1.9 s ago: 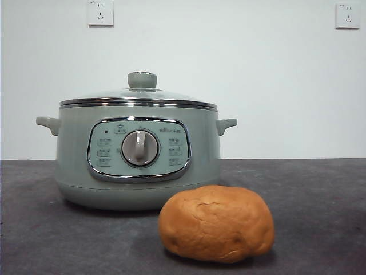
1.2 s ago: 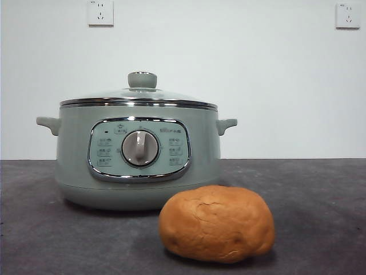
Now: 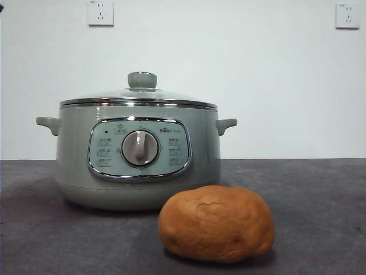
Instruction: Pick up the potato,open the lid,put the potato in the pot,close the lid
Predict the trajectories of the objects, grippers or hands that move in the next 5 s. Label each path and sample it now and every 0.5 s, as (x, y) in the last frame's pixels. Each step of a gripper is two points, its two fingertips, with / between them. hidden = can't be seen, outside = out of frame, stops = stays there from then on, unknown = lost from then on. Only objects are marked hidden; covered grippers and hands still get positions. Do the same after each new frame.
brown potato: (217, 224) (217, 224) (217, 224) (217, 224) (221, 222) (271, 90) (323, 14) (341, 1) (337, 1) (251, 17) (172, 76)
glass lid with green knob: (140, 94) (140, 94) (140, 94) (140, 94) (140, 94) (140, 94) (140, 94) (140, 94) (139, 94) (98, 71) (48, 59)
left gripper: (0, 43)/(3, 9) outside outside outside outside (55, 62)/(91, 26) (107, 75)/(146, 55) (128, 85)/(160, 81) (129, 87)/(157, 86) (90, 59)/(117, 60) (41, 44)/(67, 46)
right gripper: outside (295, 27)/(338, 87) (225, 112)/(272, 138) (185, 198)/(234, 193) (196, 237)/(235, 220) (248, 101)/(283, 91) outside outside outside (175, 32)/(222, 33) (148, 81)/(187, 82)

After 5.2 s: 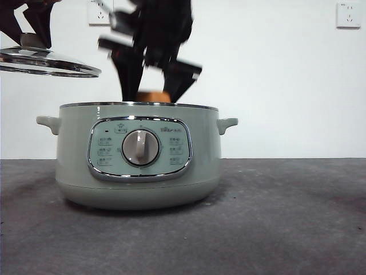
glass lid with green knob: (31, 60) (34, 61) (68, 62) (112, 56) (128, 73) (137, 92) (141, 93) stops
left gripper: (23, 46)/(49, 48) (27, 46)/(53, 48) (58, 44)/(85, 46) (102, 34)/(130, 35) (121, 52)/(148, 55) (129, 81)/(156, 81) (133, 86)/(159, 85) (134, 86)/(161, 85) (135, 86)/(160, 87) (136, 88)/(161, 89) outside
right gripper: (129, 115)/(162, 116) (111, 136)/(164, 142) (142, 8)/(197, 30) outside outside outside outside outside outside outside outside

